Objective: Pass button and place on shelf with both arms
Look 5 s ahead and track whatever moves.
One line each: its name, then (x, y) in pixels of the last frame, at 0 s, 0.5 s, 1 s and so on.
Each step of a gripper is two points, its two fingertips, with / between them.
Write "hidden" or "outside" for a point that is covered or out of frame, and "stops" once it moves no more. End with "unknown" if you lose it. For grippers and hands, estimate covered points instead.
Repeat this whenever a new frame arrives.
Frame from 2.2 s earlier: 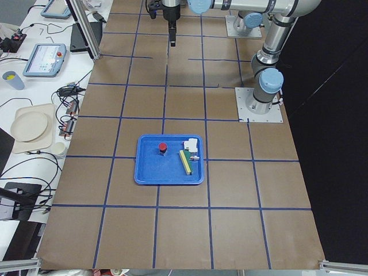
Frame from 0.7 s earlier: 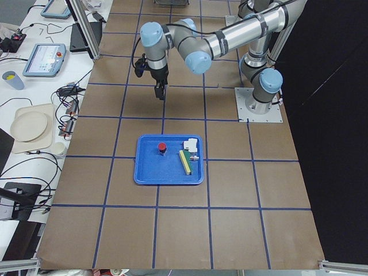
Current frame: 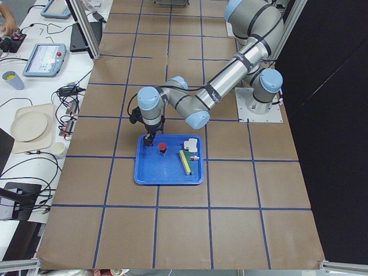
black gripper: (149, 146)/(145, 144) (153, 153)/(149, 150) (158, 154)/(153, 152) (164, 147)/(157, 145) (170, 120)/(164, 118) (175, 92)/(172, 92) (181, 48)/(177, 48) (185, 12)/(181, 12) (185, 10)/(183, 10) stops

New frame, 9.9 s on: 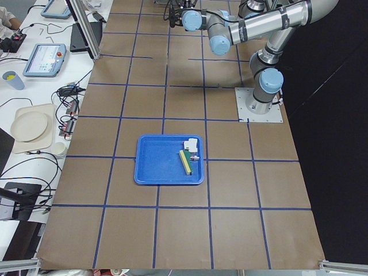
black gripper: (191, 9)/(184, 9) (186, 20)/(182, 19) (182, 31)/(180, 29) (177, 43)/(178, 39) (174, 42)/(174, 38) (170, 39)/(171, 35) stops

